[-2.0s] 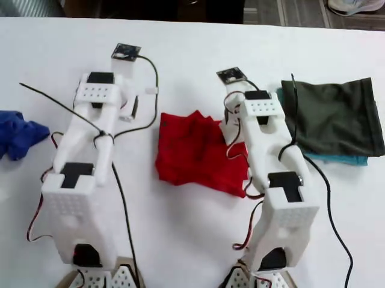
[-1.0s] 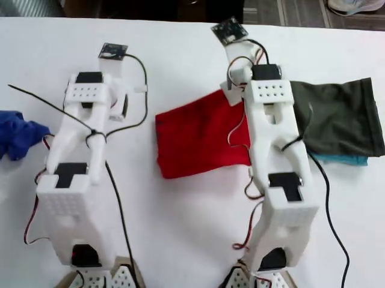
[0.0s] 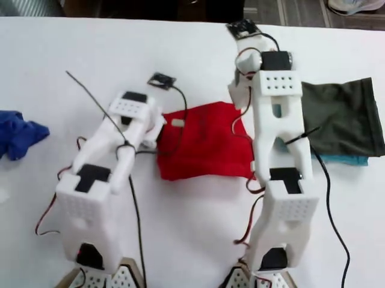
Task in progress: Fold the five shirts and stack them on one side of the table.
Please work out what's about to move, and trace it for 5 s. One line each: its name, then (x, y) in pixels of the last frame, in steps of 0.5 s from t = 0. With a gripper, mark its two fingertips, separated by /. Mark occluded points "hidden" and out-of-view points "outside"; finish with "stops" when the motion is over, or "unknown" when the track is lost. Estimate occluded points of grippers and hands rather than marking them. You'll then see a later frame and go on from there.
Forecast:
left gripper: (147, 142)/(154, 145) (154, 154)/(161, 156) (162, 165)/(167, 168) (165, 175)/(170, 178) (168, 172)/(173, 175) (152, 138)/(158, 140) (156, 127)/(161, 129) (165, 124)/(171, 126) (158, 119)/(164, 121) (141, 106)/(147, 107) (120, 105)/(126, 106)
right gripper: (238, 106)/(256, 100) (234, 112)/(251, 107) (230, 118)/(247, 114) (228, 120)/(245, 117) (227, 120)/(243, 117) (244, 116)/(260, 115) (247, 143)/(263, 140) (246, 178)/(261, 172) (244, 190)/(260, 184) (249, 177)/(266, 171) (240, 163)/(258, 158)

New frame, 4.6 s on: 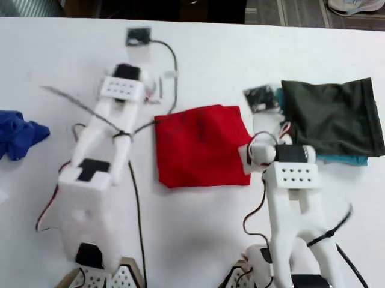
red shirt: (205, 148) (206, 148) (207, 148) (207, 149) (207, 149) (208, 149) (208, 149) (208, 149) (206, 149) (212, 146) (260, 129)
left gripper: (138, 103)/(144, 104) (116, 106)/(122, 106) (94, 109)/(100, 108) (83, 114)/(90, 113) (81, 119)/(87, 118) (81, 119)/(87, 118) (81, 119)/(87, 118) (81, 119)/(87, 118) (81, 119)/(87, 118) (81, 120)/(88, 119) (82, 123)/(89, 122)
right gripper: (250, 173)/(268, 168) (237, 160)/(255, 156) (225, 147)/(243, 144) (221, 143)/(239, 139) (222, 143)/(240, 138) (225, 140)/(242, 135) (228, 139)/(245, 134) (227, 143)/(244, 138) (224, 144)/(238, 139) (238, 140)/(244, 138) (285, 125)/(290, 124)

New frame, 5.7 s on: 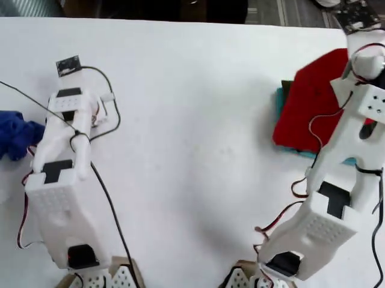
red shirt: (327, 104) (330, 112) (337, 115) (337, 117) stops
left gripper: (84, 127)/(91, 126) (84, 127)/(91, 126) (84, 127)/(91, 126) (84, 127)/(91, 126) (84, 127)/(91, 126) (84, 127)/(91, 126) (84, 127)/(91, 126) (65, 118)/(74, 116) outside outside outside
right gripper: (350, 103)/(354, 103) (360, 106)/(365, 106) (368, 110)/(373, 110) (371, 107)/(383, 108) (335, 108)/(351, 110) (298, 124)/(313, 125) (303, 128)/(321, 126) (326, 136)/(344, 138) (291, 140)/(310, 139) (281, 149)/(303, 144) (280, 150)/(301, 145)

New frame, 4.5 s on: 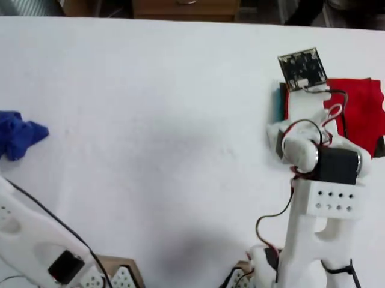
white printed shirt: hidden hidden hidden hidden (9, 138) (98, 141) (154, 146) (160, 151) (159, 151) (150, 157) (140, 163)
blue shirt: (15, 134) (15, 134) (15, 134) (15, 134) (15, 134) (21, 161) (25, 177) stops
left gripper: outside outside outside outside (3, 92)/(7, 91) (119, 100)/(123, 100) (167, 105)/(177, 108) (124, 112)/(145, 118) (123, 134)/(140, 139) (106, 148)/(118, 152) (89, 162)/(96, 164)
right gripper: (281, 149)/(303, 144) (280, 150)/(301, 145) (280, 150)/(301, 145) (276, 157)/(298, 152) (277, 156)/(298, 152) (298, 163)/(317, 164) (298, 165)/(317, 167) (267, 161)/(287, 160) (235, 164)/(252, 160) stops

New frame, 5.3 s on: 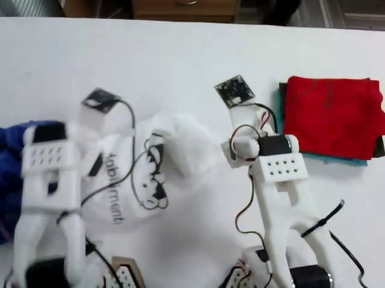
white printed shirt: (135, 167) (125, 168) (126, 168) (128, 168) (127, 168) (125, 167) (131, 163) (143, 152) (150, 168) (155, 170) (158, 170)
left gripper: (78, 170)/(82, 172) (66, 173)/(79, 178) (72, 151)/(88, 152) (73, 146)/(83, 147) (68, 141)/(74, 142) (62, 140)/(66, 141) (67, 137)/(72, 137) (72, 116)/(76, 118) (72, 151)/(77, 153) (91, 182)/(104, 192) (80, 155)/(98, 166)
right gripper: (233, 166)/(250, 159) (192, 175)/(206, 166) (200, 167)/(214, 160) (218, 164)/(234, 157) (211, 165)/(226, 157) (192, 163)/(202, 156) (220, 146)/(225, 143) (260, 125)/(265, 122) (270, 178)/(275, 176) (269, 199)/(274, 196) (280, 188)/(285, 187)

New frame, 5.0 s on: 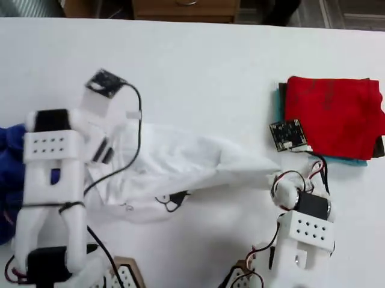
white printed shirt: (158, 170) (158, 170) (158, 171) (158, 171) (158, 171) (159, 163) (165, 137) (167, 135) (159, 146) (155, 152) (158, 151)
left gripper: (80, 155)/(98, 166) (105, 175)/(121, 187) (106, 172)/(119, 189) (107, 172)/(116, 189) (107, 178)/(112, 188) (104, 151)/(107, 155) (105, 112)/(109, 116) (111, 109)/(114, 112) (94, 144)/(97, 147) (82, 155)/(86, 158) (84, 160)/(88, 163)
right gripper: (280, 188)/(285, 187) (281, 188)/(286, 187) (280, 188)/(285, 187) (280, 188)/(285, 187) (280, 188)/(285, 187) (277, 182)/(286, 181) (290, 124)/(306, 124) (286, 114)/(303, 115) (229, 112)/(246, 109) (231, 137)/(244, 134) (245, 130)/(250, 128)

